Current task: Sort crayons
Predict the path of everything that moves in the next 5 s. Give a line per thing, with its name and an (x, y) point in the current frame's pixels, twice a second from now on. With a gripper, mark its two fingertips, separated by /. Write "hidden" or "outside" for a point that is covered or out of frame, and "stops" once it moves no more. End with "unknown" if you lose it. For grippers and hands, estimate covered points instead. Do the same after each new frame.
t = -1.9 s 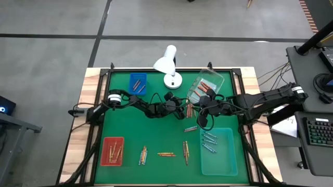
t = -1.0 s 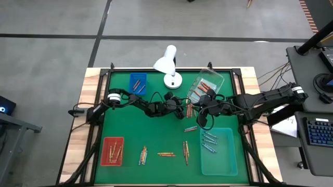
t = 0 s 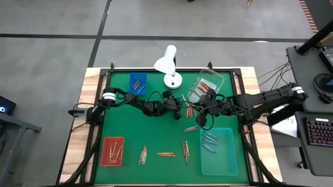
robot's left gripper: (180, 98)/(182, 102) (184, 100)/(184, 103) (183, 96)/(184, 101) (183, 96)/(183, 101) (184, 97)/(183, 103) (180, 94)/(180, 99) (164, 93)/(164, 96) (141, 88)/(142, 91) (132, 87)/(133, 89) stops
robot's right gripper: (192, 107)/(193, 105) (192, 107)/(193, 105) (191, 107)/(192, 105) (191, 106)/(192, 104) (191, 105)/(192, 103) (190, 104)/(192, 102) (183, 105)/(184, 103) (180, 101)/(181, 100) (182, 104)/(183, 102) stops

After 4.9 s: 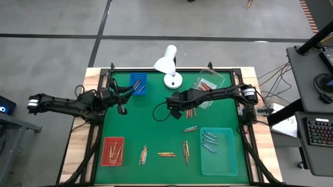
robot's right gripper: (181, 104)/(183, 103) (171, 102)/(172, 101) (171, 104)/(172, 102) (182, 105)/(183, 104) (175, 103)/(176, 102) (177, 99)/(178, 98) (179, 95)/(180, 94) (181, 95)/(182, 93) stops

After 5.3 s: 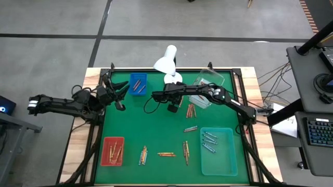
yellow crayon: (181, 101) hidden hidden hidden hidden hidden hidden (158, 103) (158, 104) stops
robot's left gripper: (128, 82)/(130, 85) (128, 82)/(130, 85) (130, 84)/(132, 86) (130, 84)/(132, 86) (131, 84)/(132, 87) (135, 88)/(136, 91) (144, 102)/(145, 105) (153, 103)/(153, 110) (159, 104)/(160, 111) (163, 107)/(163, 108) (161, 107)/(161, 107)
robot's right gripper: (180, 98)/(180, 96) (178, 103)/(178, 101) (180, 102)/(178, 99) (181, 103)/(178, 101) (178, 102)/(178, 102) (168, 110)/(168, 110) (158, 105)/(158, 105) (157, 105)/(157, 105) (157, 105)/(157, 105) (158, 106)/(158, 106) (159, 108)/(159, 104)

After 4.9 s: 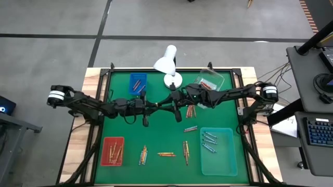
yellow crayon: (157, 105) (147, 114) (134, 123) hidden hidden hidden hidden (112, 148) stops
robot's left gripper: (161, 107)/(161, 107) (153, 115)/(153, 116) (128, 138)/(128, 138) (117, 152)/(117, 152) (114, 151)/(116, 152) (122, 150)/(123, 151) (135, 138)/(135, 139) (144, 122)/(144, 122) (147, 104)/(147, 104) (146, 95)/(146, 95) (147, 89)/(147, 89)
robot's right gripper: (159, 107)/(158, 104) (163, 107)/(163, 102) (163, 109)/(163, 104) (165, 116)/(164, 112) (165, 123)/(164, 118) (168, 125)/(168, 121) (175, 125)/(175, 120) (179, 119)/(181, 116) (182, 113)/(184, 111) (184, 115)/(186, 113) (184, 119)/(187, 118)

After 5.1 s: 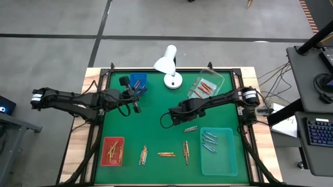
robot's right gripper: (185, 118)/(188, 117) (184, 116)/(188, 115) (183, 113)/(187, 112) (184, 112)/(188, 111) (185, 111)/(189, 110) (184, 111)/(188, 110) (182, 111)/(186, 110) (179, 115)/(183, 114) (185, 114)/(185, 114) stops

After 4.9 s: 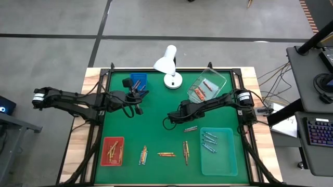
robot's right gripper: (187, 114)/(187, 114) (186, 115)/(186, 115) (185, 116)/(185, 116) (187, 113)/(187, 113) (186, 113)/(189, 113) (185, 114)/(188, 113) (185, 113)/(188, 112) (186, 113)/(189, 113) (184, 115)/(187, 114) (185, 115)/(185, 115) (180, 113)/(180, 113)

